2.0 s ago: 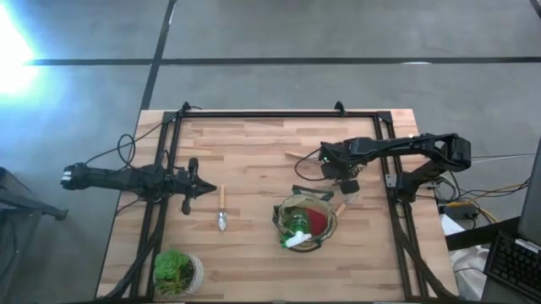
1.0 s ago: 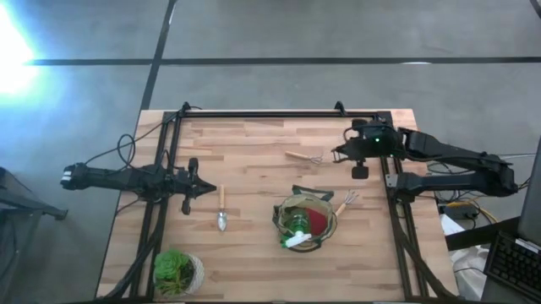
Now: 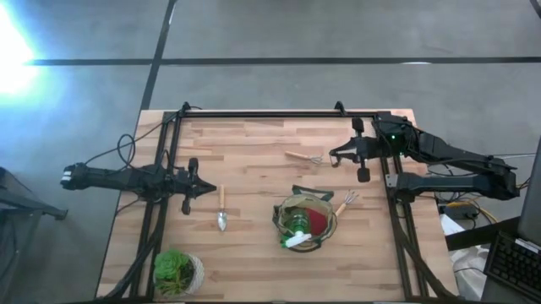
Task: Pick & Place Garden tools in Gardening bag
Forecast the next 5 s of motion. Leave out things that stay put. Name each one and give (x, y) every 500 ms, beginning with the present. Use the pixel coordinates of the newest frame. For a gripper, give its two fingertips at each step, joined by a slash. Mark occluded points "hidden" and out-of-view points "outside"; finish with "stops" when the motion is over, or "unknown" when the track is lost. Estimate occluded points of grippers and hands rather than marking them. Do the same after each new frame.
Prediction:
small black pruning shears: (334, 160) (338, 164) (343, 170) (343, 175) (345, 175) (346, 187) (347, 199) (348, 209) (345, 218) (342, 226) (341, 225)
robot's right gripper: (331, 154)/(331, 153) (331, 161)/(331, 160) (340, 160)/(340, 159) (339, 167)/(339, 167) (343, 167)/(343, 167) (346, 182)/(346, 181) (347, 197)/(347, 196) (347, 202)/(347, 201) (343, 210)/(343, 209) (341, 219)/(342, 218) (338, 219)/(338, 218)

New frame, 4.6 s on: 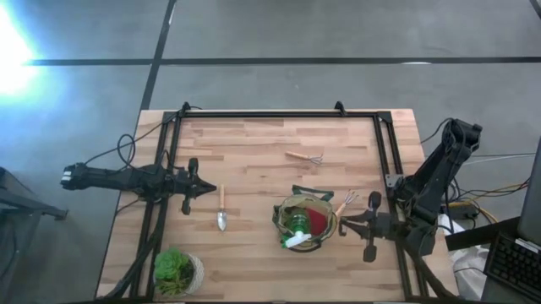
small black pruning shears: (341, 228) (340, 224) (339, 220) (338, 216) (338, 216) (335, 217) (331, 218) (331, 218) (330, 218) stops
robot's right gripper: (341, 220)/(341, 219) (336, 217)/(336, 217) (335, 211)/(335, 210) (337, 207)/(337, 207) (336, 210)/(336, 209) (333, 211)/(333, 210) (329, 211)/(330, 210) (329, 210)/(330, 210) (329, 211)/(329, 211) (327, 213)/(327, 213) (327, 215)/(327, 215)

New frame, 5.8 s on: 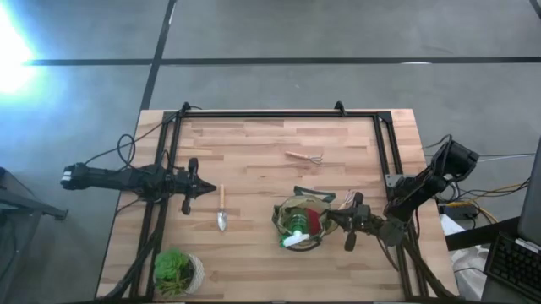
robot's right gripper: (327, 214)/(327, 213) (327, 215)/(328, 213) (327, 216)/(328, 212) (327, 216)/(328, 212) (331, 216)/(332, 212) (333, 218)/(334, 215) (336, 218)/(336, 214) (339, 214)/(339, 211) (342, 210)/(342, 206) (349, 207)/(349, 203) (364, 200)/(365, 197)

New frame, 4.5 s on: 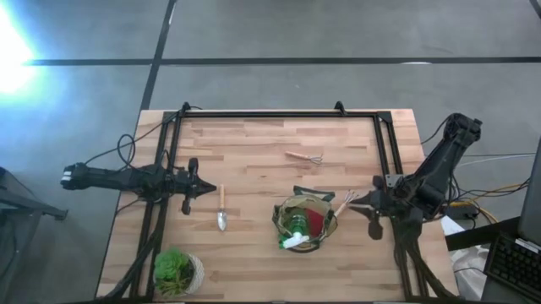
robot's right gripper: (349, 207)/(349, 203) (364, 200)/(365, 197) (365, 199)/(367, 196) (365, 194)/(367, 191) (365, 191)/(367, 188) (360, 189)/(361, 187) (356, 191)/(357, 190) (356, 193)/(357, 192) (352, 193)/(353, 192) stops

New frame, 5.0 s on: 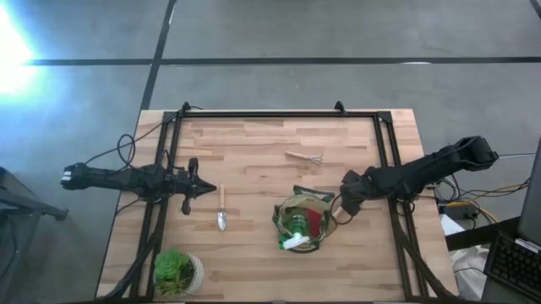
robot's right gripper: (351, 195)/(355, 190) (351, 194)/(354, 190) (352, 194)/(354, 191) (353, 192)/(353, 191) (352, 192)/(352, 191) (353, 190)/(353, 190) (359, 185)/(359, 185) (359, 182)/(359, 182) (363, 181)/(363, 181) (356, 188)/(356, 188) (345, 204)/(345, 204)

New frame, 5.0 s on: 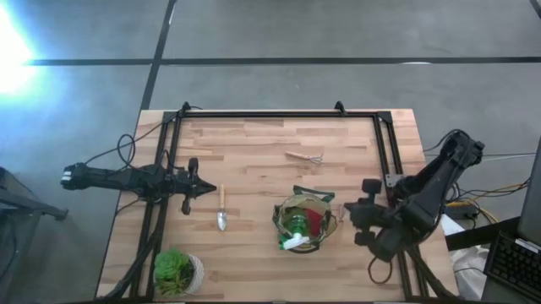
hand rake with wooden handle: (342, 214) (338, 220) (333, 226) (334, 223) (334, 218) (334, 213) (334, 209) (334, 207) (333, 207) (332, 209) (331, 212)
robot's right gripper: (345, 204)/(345, 204) (340, 208)/(340, 208) (336, 218)/(336, 218) (340, 216)/(340, 216) (340, 212)/(340, 212) (337, 207)/(337, 207) (340, 203)/(340, 203) (339, 199)/(339, 199) (340, 199)/(340, 198) (339, 200)/(339, 200) (337, 204)/(337, 204)

